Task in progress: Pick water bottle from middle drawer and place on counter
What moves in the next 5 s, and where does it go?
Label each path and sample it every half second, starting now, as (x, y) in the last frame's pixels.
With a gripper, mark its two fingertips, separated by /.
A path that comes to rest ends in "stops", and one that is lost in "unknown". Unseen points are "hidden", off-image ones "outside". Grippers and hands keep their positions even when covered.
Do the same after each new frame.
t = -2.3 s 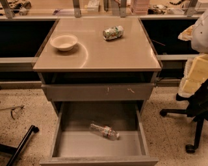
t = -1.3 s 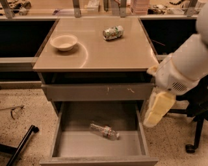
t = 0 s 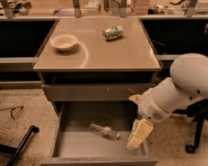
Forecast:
robot gripper with yellow fingers: (129, 148)/(129, 98) (125, 151)/(128, 106) (122, 151)/(127, 108) (118, 148)/(126, 108) (115, 147)/(124, 110) (111, 145)/(123, 112) (106, 144)/(121, 113) (100, 141)/(115, 113) (96, 140)/(112, 113) (97, 141)/(113, 116) (98, 142)/(113, 117)

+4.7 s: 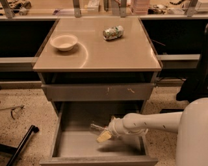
clear plastic water bottle: (104, 131) (104, 131) (103, 131) (103, 130) (102, 129) (100, 125) (98, 119) (98, 117) (92, 108) (87, 100) (85, 97)
robot gripper with yellow fingers: (98, 141)/(113, 117) (98, 142)/(113, 118) (99, 140)/(110, 121) (100, 137)/(107, 124) (100, 134)/(106, 124) (99, 130)/(105, 121) (98, 126)/(104, 115) (97, 124)/(103, 113) (91, 115)/(98, 103) (87, 107)/(94, 95) (85, 105)/(93, 92)

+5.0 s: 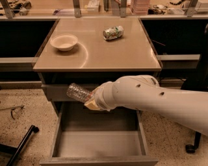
clear plastic water bottle: (85, 97) (78, 83) (70, 66) (71, 62) (74, 47) (81, 41) (87, 36) (91, 38) (97, 46) (101, 52) (101, 52)
robot gripper with yellow fingers: (85, 105)/(93, 92) (78, 92)/(86, 77) (70, 77)/(81, 60) (71, 72)/(81, 55) (75, 56)/(83, 41) (80, 50)/(87, 36) (85, 44)/(92, 31) (90, 45)/(96, 33) (95, 52)/(101, 41) (99, 58)/(105, 47) (99, 58)/(105, 47)

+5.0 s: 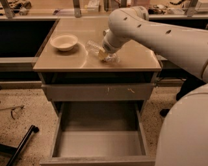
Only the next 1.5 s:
robot gripper with yellow fingers: (99, 58)/(105, 47) (99, 58)/(105, 47) (96, 61)/(108, 43) (94, 65)/(110, 39)

